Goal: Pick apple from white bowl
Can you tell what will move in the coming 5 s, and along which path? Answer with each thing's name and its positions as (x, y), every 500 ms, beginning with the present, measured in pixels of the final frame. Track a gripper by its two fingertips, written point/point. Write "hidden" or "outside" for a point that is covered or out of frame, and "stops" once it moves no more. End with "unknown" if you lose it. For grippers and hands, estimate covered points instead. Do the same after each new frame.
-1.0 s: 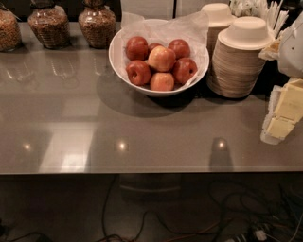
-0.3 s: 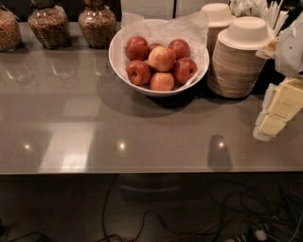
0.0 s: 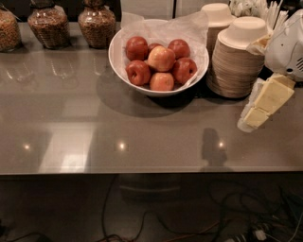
robot gripper: (243, 128)/(248, 49) (215, 109)/(222, 34) (201, 98)/(209, 25) (193, 92)/(203, 18) (179, 81)/(188, 20) (165, 72)/(174, 26) (157, 72)/(167, 30) (156, 71)/(165, 34) (156, 69)/(166, 37) (156, 71)/(167, 41) (153, 72)/(166, 43)

